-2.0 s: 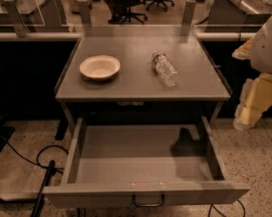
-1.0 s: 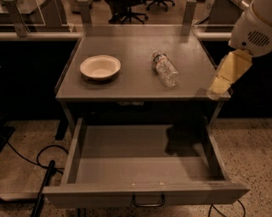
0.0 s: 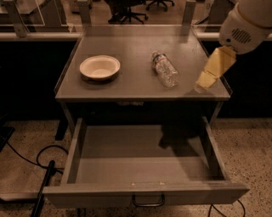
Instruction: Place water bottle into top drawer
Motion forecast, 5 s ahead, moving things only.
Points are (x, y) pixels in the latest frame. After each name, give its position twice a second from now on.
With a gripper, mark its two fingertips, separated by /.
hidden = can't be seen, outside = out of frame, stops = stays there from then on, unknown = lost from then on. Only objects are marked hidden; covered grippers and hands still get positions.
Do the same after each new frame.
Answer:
gripper with yellow fingers: (198, 89)/(222, 41) (180, 80)/(205, 39) (173, 77)/(201, 39) (150, 81)/(184, 48) (144, 79)/(181, 49) (147, 74)/(184, 47) (150, 69)/(188, 45) (149, 75)/(185, 51) (148, 81)/(183, 57) (149, 85)/(180, 62) (153, 84)/(176, 66)

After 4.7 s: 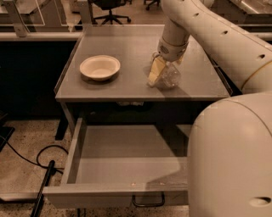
clear plastic water bottle: (166, 70) (165, 70) (164, 69) (167, 67) (172, 68) (179, 70) (183, 78) (182, 94) (181, 101) (174, 118) (170, 128)
gripper with yellow fingers: (150, 85)/(179, 64) (154, 83)/(175, 67) (158, 80)/(171, 69) (161, 78)/(174, 67) (167, 79)/(179, 68) (174, 81)/(186, 69) (177, 91)/(189, 78) (176, 106)/(188, 93) (174, 114)/(186, 100) (168, 131)/(180, 117) (165, 142)/(176, 128)

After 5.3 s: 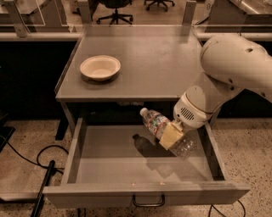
clear plastic water bottle: (169, 134) (163, 143) (156, 149) (149, 151) (143, 153) (141, 155) (142, 156) (140, 157) stops
gripper with yellow fingers: (164, 147)/(175, 133) (157, 155)/(169, 141) (150, 160)/(162, 147) (144, 161)/(155, 149) (139, 163)/(150, 151) (137, 164)/(148, 153) (137, 166)/(148, 154) (136, 167)/(147, 156) stops

